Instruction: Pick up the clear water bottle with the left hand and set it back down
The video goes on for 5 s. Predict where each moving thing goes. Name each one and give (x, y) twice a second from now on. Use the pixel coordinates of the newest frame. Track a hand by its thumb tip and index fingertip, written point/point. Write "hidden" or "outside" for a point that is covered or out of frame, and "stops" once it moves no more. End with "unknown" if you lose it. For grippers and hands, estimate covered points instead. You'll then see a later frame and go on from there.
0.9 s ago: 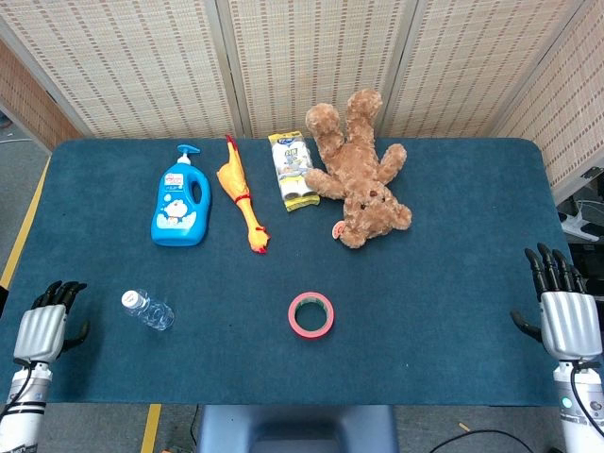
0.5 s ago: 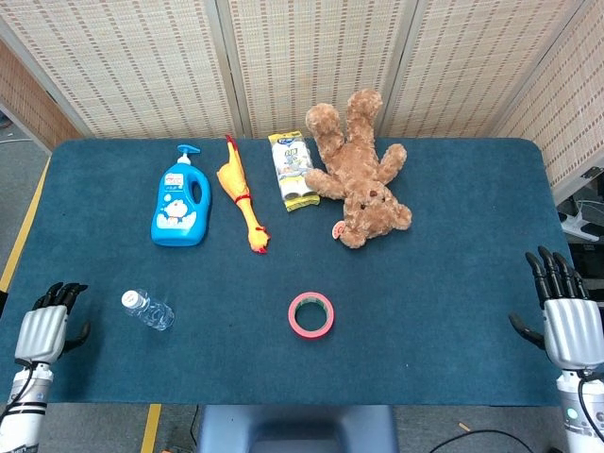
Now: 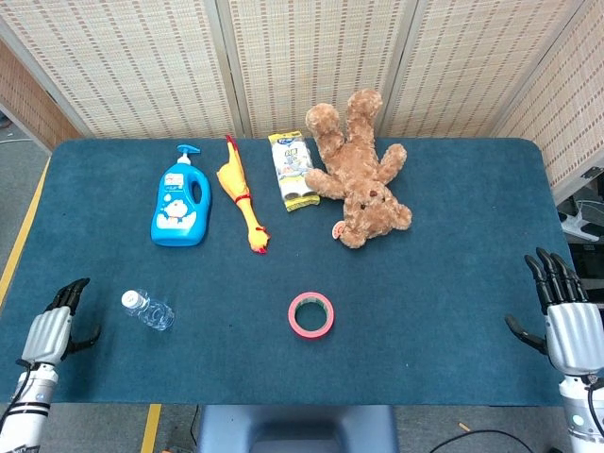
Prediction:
clear water bottle: (150, 310) (152, 308) (153, 310) (157, 307) (140, 295) (124, 282) (127, 275) (126, 277) (129, 279) (134, 281) (122, 280)
left robot hand: (99, 327)/(90, 279) (134, 320)/(122, 275) (152, 326)/(142, 281) (164, 314)/(157, 278) (151, 295)/(142, 271) (139, 284)/(128, 259) (132, 274)/(129, 253) (133, 277)/(127, 254) (139, 281)/(131, 257) (142, 280)/(135, 260) (138, 281)/(126, 257)
right robot hand: (506, 316)/(526, 256) (504, 318)/(522, 256) (502, 319)/(518, 257) (501, 319)/(514, 257) (499, 319)/(513, 257) (498, 319)/(510, 257) (498, 319)/(510, 257) (498, 319)/(509, 257) (497, 320)/(507, 258) stops

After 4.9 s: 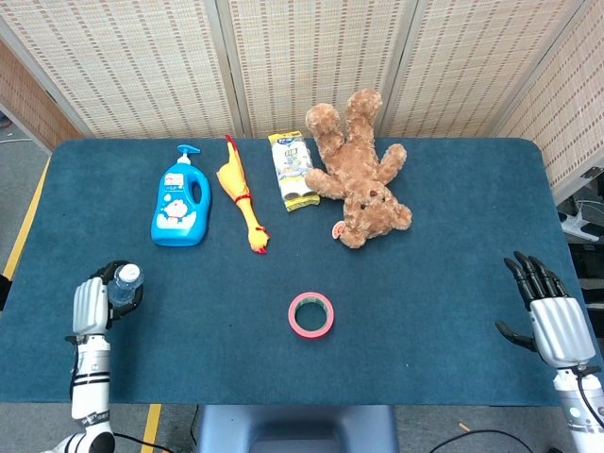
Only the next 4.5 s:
clear water bottle: (125, 285) (112, 260) (117, 264) (127, 279) (134, 287) (133, 289) stops
left robot hand: (142, 286)/(129, 262) (126, 260)/(113, 238) (130, 265)/(119, 243) (137, 277)/(123, 257) (144, 286)/(120, 257) (139, 291)/(116, 250) (133, 299)/(118, 255) (114, 310)/(108, 263) (103, 306)/(98, 260) (111, 298)/(105, 252)

